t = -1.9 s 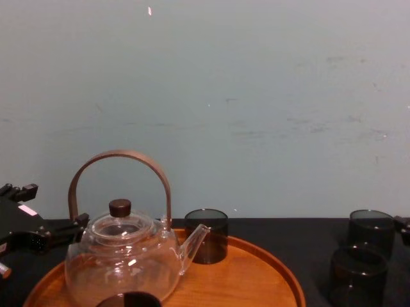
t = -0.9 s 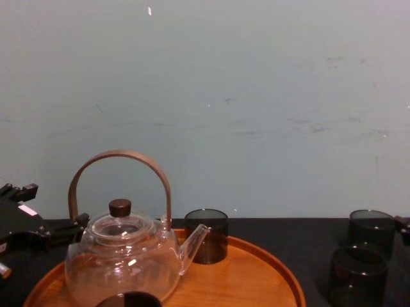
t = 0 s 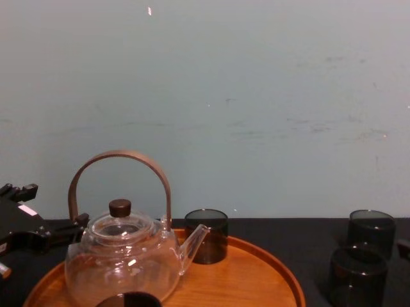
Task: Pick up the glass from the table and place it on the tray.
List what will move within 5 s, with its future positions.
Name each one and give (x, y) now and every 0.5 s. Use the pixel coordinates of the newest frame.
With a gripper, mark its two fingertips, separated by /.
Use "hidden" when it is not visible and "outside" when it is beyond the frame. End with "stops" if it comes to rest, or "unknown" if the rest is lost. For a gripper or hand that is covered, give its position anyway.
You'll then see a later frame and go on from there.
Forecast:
dark smoked glass: (358, 278) (358, 278) (358, 278) (358, 278) (355, 278) (351, 277) (347, 277) (345, 276) (345, 274) (334, 265) (300, 258)
right gripper: (398, 247)/(409, 220) (384, 278)/(409, 248) (367, 290)/(409, 260) (352, 294)/(393, 265) (342, 289)/(382, 260) (332, 289)/(372, 261) (323, 289)/(363, 261) (320, 287)/(359, 260) (321, 284)/(358, 259) (310, 274)/(348, 247) (276, 268)/(314, 238)

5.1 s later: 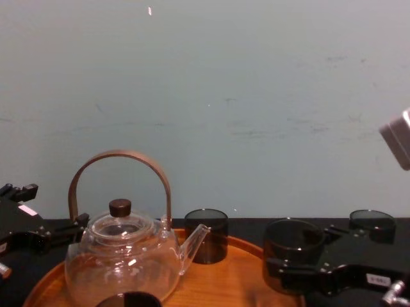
dark smoked glass: (293, 256) (263, 263) (243, 274) (225, 285) (211, 296) (203, 305) stops
right gripper: (268, 267)/(306, 237) (238, 276)/(276, 242) (218, 291)/(257, 252) (201, 302)/(239, 263) (187, 306)/(225, 275) (179, 306)/(217, 288) (176, 306)/(214, 295) (181, 306)/(224, 299) (192, 306)/(234, 303) (216, 306)/(255, 298) (282, 306)/(320, 276)

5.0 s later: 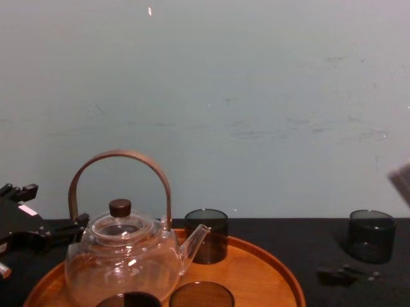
dark smoked glass: (371, 236) (371, 236) (371, 236) (371, 236) (370, 236) (368, 236) (365, 235) (364, 235) (364, 235) (362, 235) (357, 233)
right gripper: (282, 306)/(320, 276) (345, 278)/(385, 251) (370, 262)/(409, 235) (376, 249)/(409, 226) (379, 238)/(407, 219) (364, 236)/(395, 220) (350, 235)/(382, 221) (350, 235)/(380, 221) (351, 235)/(379, 221) (352, 234)/(378, 221) (355, 233)/(375, 223)

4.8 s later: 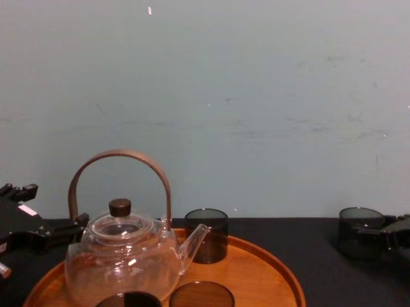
dark smoked glass: (361, 233) (352, 232) (352, 231) (352, 231) (352, 231) (349, 230) (344, 230) (344, 230) (345, 227) (332, 224) (304, 229)
right gripper: (353, 233)/(378, 221) (357, 233)/(372, 224) (352, 235)/(382, 223) (350, 235)/(389, 221) (338, 231)/(375, 217) (326, 228)/(363, 214) (321, 227)/(356, 213) (322, 227)/(356, 214) (323, 225)/(357, 210) (308, 223)/(343, 204) (280, 231)/(315, 205)

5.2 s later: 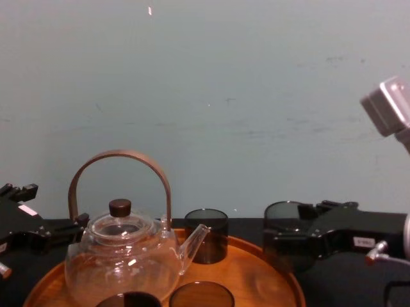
dark smoked glass: (290, 237) (261, 243) (247, 248) (243, 257) (239, 266) (235, 274) stops
right gripper: (265, 238)/(300, 211) (237, 245)/(272, 218) (222, 251)/(257, 223) (219, 257)/(254, 228) (215, 263)/(252, 232) (216, 267)/(254, 235) (235, 263)/(273, 233) (254, 260)/(292, 231) (296, 248)/(334, 222) (337, 237)/(376, 214) (370, 228)/(409, 207)

